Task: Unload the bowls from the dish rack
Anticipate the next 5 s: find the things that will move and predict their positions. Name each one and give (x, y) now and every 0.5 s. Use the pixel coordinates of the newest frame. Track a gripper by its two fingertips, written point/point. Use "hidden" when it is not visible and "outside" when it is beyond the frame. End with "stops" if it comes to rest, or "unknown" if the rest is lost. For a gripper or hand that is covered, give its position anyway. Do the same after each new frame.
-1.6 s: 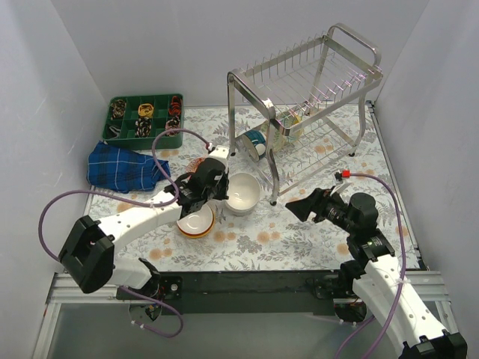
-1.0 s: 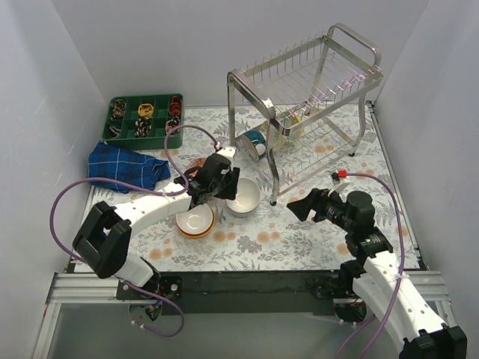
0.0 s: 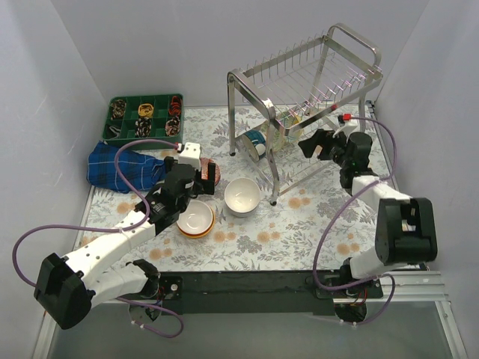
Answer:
blue-patterned bowl with yellow centre: (290, 126) (290, 126) (290, 126) (292, 125) (300, 126) (305, 141) (304, 168) (294, 204) (287, 223) (287, 225) (262, 236)
robot's left gripper: (183, 171)/(211, 175) (181, 169)/(209, 173) (181, 169)/(210, 174) (182, 169)/(211, 174) (182, 169)/(211, 174) (184, 169)/(212, 174) (197, 172)/(223, 180) (231, 188)/(255, 195) (258, 208)/(280, 215) (274, 219)/(275, 219) (245, 231)/(246, 231)
robot's right gripper: (299, 142)/(318, 141) (295, 124)/(310, 123) (289, 123)/(301, 122) (289, 124)/(297, 122) (295, 125)/(306, 122) (303, 131)/(316, 130) (309, 156)/(322, 157) (298, 196)/(306, 197) (289, 217)/(293, 217) stops

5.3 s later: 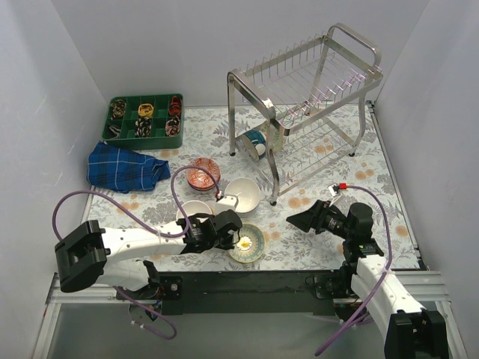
bowl with orange flower: (273, 137) (273, 137) (273, 137) (273, 137) (273, 137) (275, 136) (277, 135) (288, 136) (303, 154) (299, 182) (291, 208)
robot's left gripper: (230, 238)/(232, 239) (217, 236)/(235, 239) (197, 196)/(223, 197) (179, 178)/(206, 179) (176, 175)/(203, 176) (179, 176)/(206, 178) (179, 176)/(206, 178) (180, 175)/(207, 178) (187, 177)/(213, 182) (214, 186)/(237, 191) (249, 199)/(272, 207)
robot's right gripper: (287, 217)/(296, 216) (289, 201)/(301, 200) (290, 168)/(303, 169) (284, 135)/(299, 136) (276, 126)/(289, 127) (270, 130)/(279, 130) (273, 131)/(284, 129) (284, 130)/(297, 129) (301, 148)/(315, 148) (298, 183)/(310, 182) (292, 204)/(297, 203)

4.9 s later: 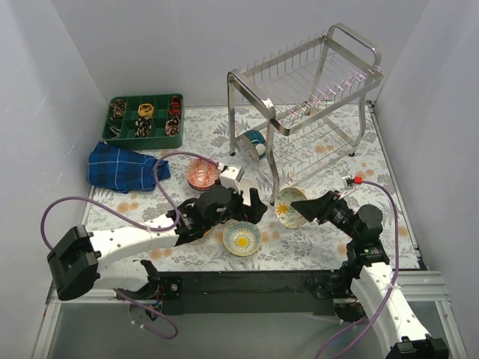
bowl with orange flower: (291, 207) (289, 213) (281, 218) (259, 225) (242, 238) stops
robot's left gripper: (244, 199)/(267, 207) (266, 205)/(280, 209) (274, 208)/(275, 209) (242, 218)/(243, 219) (225, 232)/(227, 233) (216, 228)/(237, 233) (199, 194)/(226, 196) (184, 181)/(211, 185) (180, 178)/(208, 181) stops
robot's right gripper: (292, 202)/(298, 201) (289, 209)/(293, 207) (288, 211)/(291, 209) (286, 210)/(293, 208) (286, 209)/(295, 207) (286, 200)/(298, 198) (288, 168)/(304, 166) (272, 146)/(286, 141) (256, 140)/(267, 131) (252, 145)/(263, 136) (258, 141)/(271, 134)

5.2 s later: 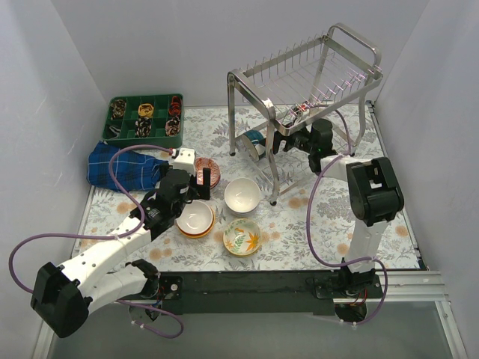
teal bowl with white inside: (253, 144) (253, 144) (253, 144) (254, 144) (258, 141) (277, 144) (297, 148) (303, 169) (293, 195) (285, 209) (283, 213)
robot's left gripper: (179, 177)/(207, 180) (180, 177)/(207, 180) (179, 177)/(207, 181) (179, 178)/(207, 182) (178, 177)/(206, 181) (178, 176)/(206, 181) (182, 177)/(210, 182) (204, 180)/(228, 186) (244, 193)/(266, 201) (261, 200)/(277, 204) (271, 206)/(272, 207)
robot's right gripper: (260, 140)/(273, 133) (258, 141)/(270, 133) (252, 145)/(263, 138) (253, 144)/(264, 136) (258, 140)/(270, 133) (271, 140)/(285, 135) (296, 139)/(310, 139) (308, 161)/(321, 162) (301, 190)/(308, 193) (293, 202)/(297, 205) (293, 203)/(296, 205)

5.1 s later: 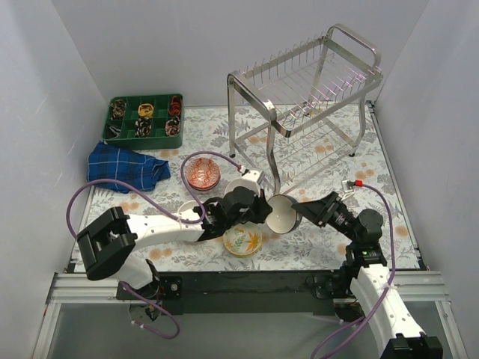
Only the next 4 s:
teal bowl with white inside: (283, 214) (261, 207) (210, 184) (169, 178) (169, 188) (170, 193) stops
robot's left gripper: (270, 207)/(271, 208) (248, 204)/(250, 204) (187, 181)/(189, 181) (149, 185)/(151, 185) (155, 204)/(157, 203) (147, 197)/(164, 187) (129, 170)/(159, 161) (102, 197)/(130, 187) (122, 201)/(146, 190)
robot's right gripper: (293, 204)/(295, 207) (293, 200)/(302, 199) (297, 199)/(312, 198) (296, 199)/(313, 195) (296, 202)/(315, 196) (301, 196)/(321, 190) (331, 179)/(359, 180) (342, 184)/(372, 185) (345, 186)/(375, 187)

